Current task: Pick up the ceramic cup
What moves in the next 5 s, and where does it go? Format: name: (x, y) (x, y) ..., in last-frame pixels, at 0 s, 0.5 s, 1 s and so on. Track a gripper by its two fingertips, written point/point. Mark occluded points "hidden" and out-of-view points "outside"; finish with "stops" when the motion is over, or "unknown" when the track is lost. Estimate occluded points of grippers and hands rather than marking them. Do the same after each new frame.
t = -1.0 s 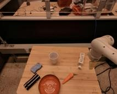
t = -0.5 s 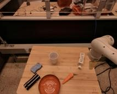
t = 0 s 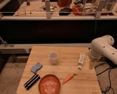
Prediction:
robot's right gripper: (90, 68)/(87, 54) (90, 68)/(87, 54) (85, 66)/(81, 53) (82, 64)/(77, 51) (78, 61)/(71, 49) (73, 59)/(65, 48) (69, 58)/(60, 48) (66, 57)/(57, 48) (64, 58)/(54, 49) (62, 59)/(52, 51) (60, 60)/(51, 52)

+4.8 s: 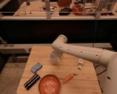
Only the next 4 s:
translucent plastic cup: (54, 58) (54, 58) (54, 58) (53, 57) (52, 56) (52, 56) (51, 55) (51, 54) (50, 54)
robot's right gripper: (61, 59)/(51, 52) (60, 60)/(50, 53) (59, 60)/(50, 53) (56, 58)/(52, 55) (54, 56)/(54, 56) (54, 56)/(54, 55) (54, 55)/(53, 54) (53, 54)/(52, 54) (52, 53)/(52, 53)

